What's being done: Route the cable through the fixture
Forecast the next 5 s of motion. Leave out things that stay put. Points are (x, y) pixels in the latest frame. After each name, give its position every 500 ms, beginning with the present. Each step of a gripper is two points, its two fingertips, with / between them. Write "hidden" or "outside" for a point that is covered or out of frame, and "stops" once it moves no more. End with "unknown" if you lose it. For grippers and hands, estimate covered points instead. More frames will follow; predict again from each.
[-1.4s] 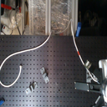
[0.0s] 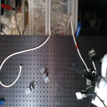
robot's right gripper: (91, 77)/(91, 76) (91, 80)/(92, 79) (91, 81)/(92, 80) (89, 78)/(89, 77) (85, 76)/(85, 76) (85, 76)/(85, 75) (84, 74)/(85, 74) (81, 75)/(82, 74) (81, 76)/(82, 75) (80, 77)/(81, 77) (76, 78)/(77, 78)

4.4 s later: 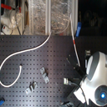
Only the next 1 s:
robot's right gripper: (80, 77)/(81, 76) (77, 78)/(78, 78) (75, 78)/(76, 78)

